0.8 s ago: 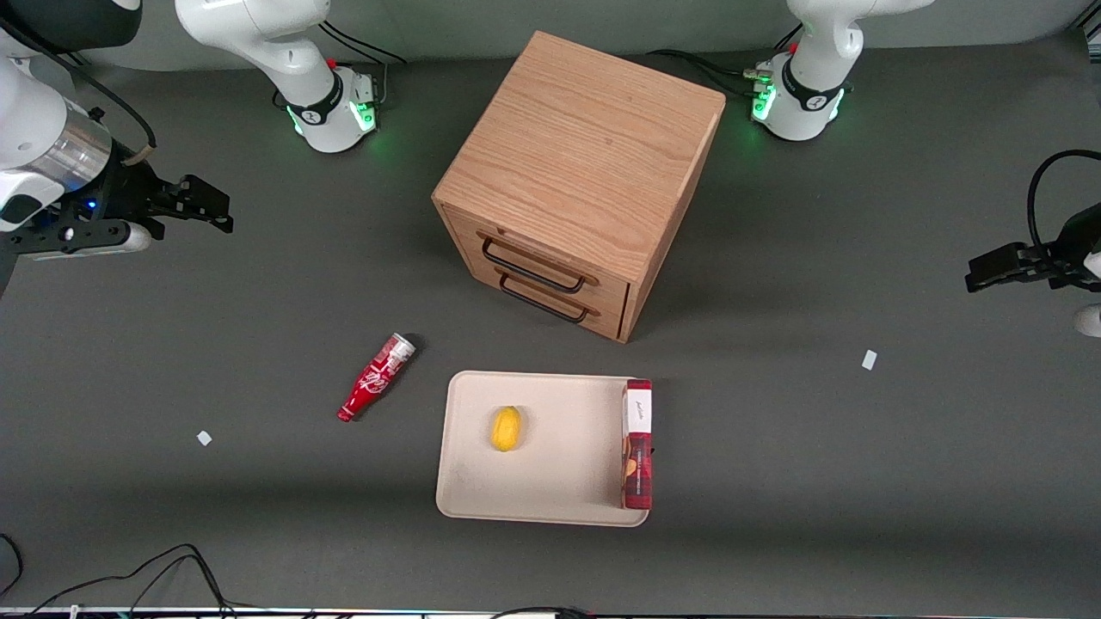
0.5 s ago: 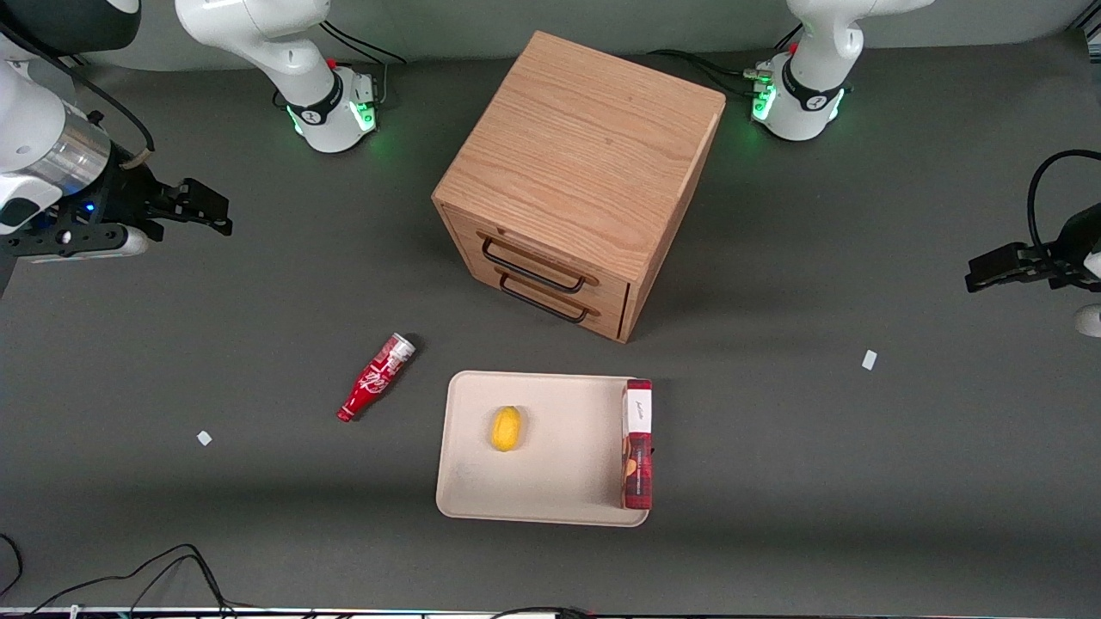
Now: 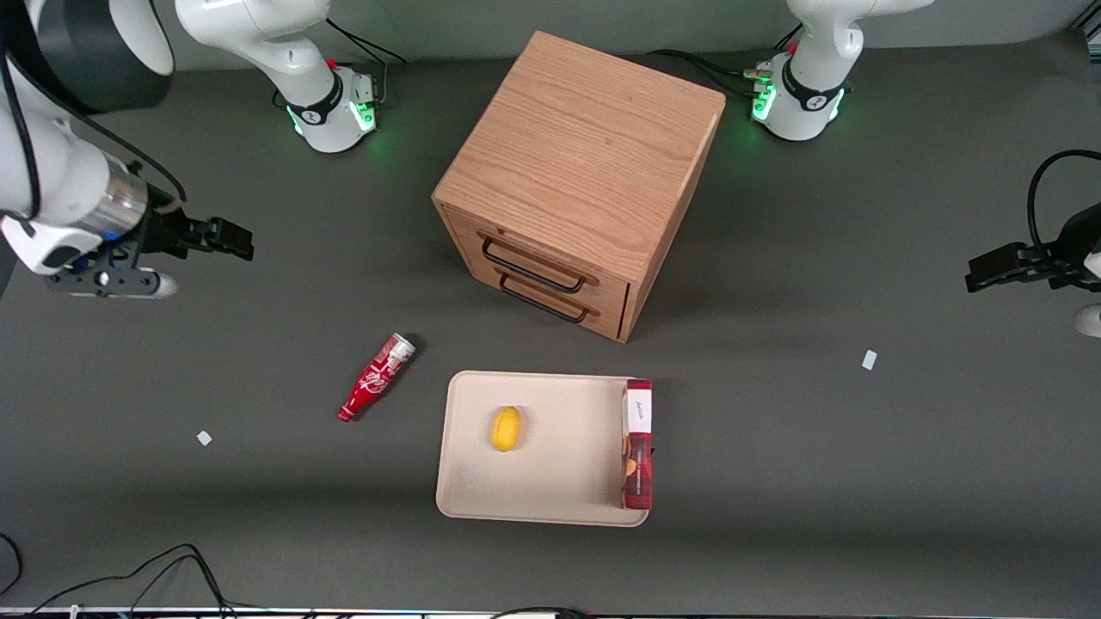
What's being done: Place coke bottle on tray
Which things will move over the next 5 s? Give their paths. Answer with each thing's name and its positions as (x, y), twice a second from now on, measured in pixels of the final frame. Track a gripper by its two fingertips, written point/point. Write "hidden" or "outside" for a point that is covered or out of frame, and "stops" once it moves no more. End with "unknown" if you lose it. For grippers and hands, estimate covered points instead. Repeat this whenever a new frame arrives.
red coke bottle: (377, 377) (377, 377) (377, 377) (377, 377) (377, 377) (377, 377) (377, 377) (377, 378) (359, 365) (309, 327) (273, 322)
gripper: (189, 253)/(249, 254) (259, 302)/(308, 318) (332, 332)/(369, 355) (355, 351)/(388, 376) (365, 357)/(396, 382) (367, 358)/(398, 383) (369, 360)/(397, 384) (376, 366)/(393, 381) (368, 361)/(386, 377) (306, 311)/(330, 328) (268, 306)/(296, 322)

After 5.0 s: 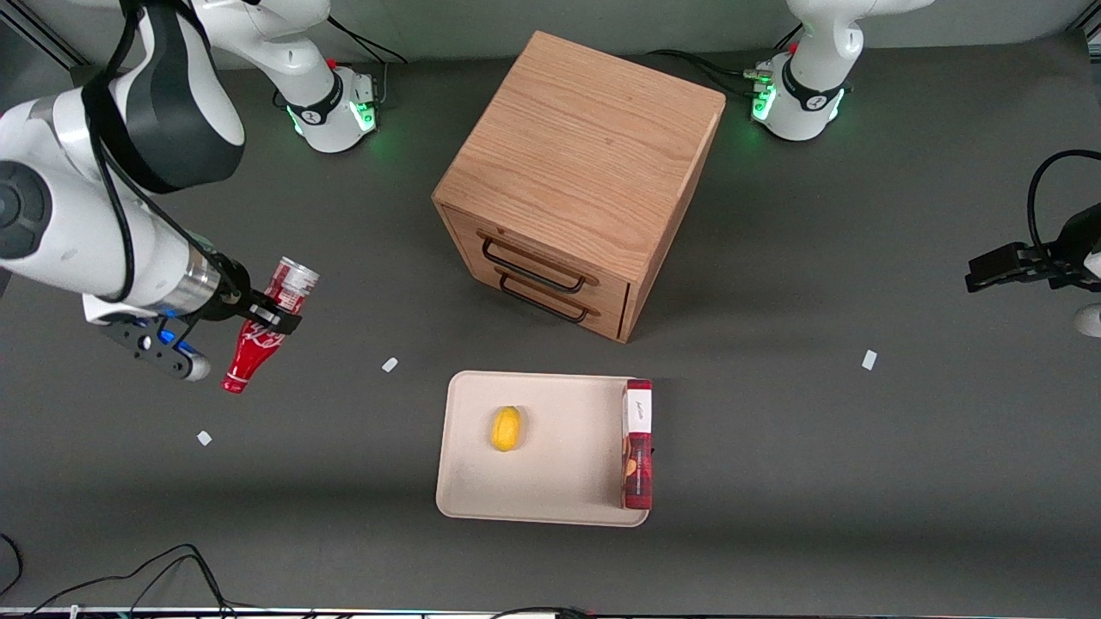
red coke bottle: (272, 322) (355, 387) (394, 407) (432, 426) (460, 442) stops
gripper: (269, 307)/(297, 323) (350, 370)/(379, 383) (426, 408)/(454, 418) (451, 420)/(478, 423) (450, 431)/(477, 432) (446, 437)/(473, 438) (443, 440)/(474, 442) (432, 442)/(479, 444) (433, 442)/(479, 445) (418, 428)/(467, 432) (349, 342)/(402, 346)

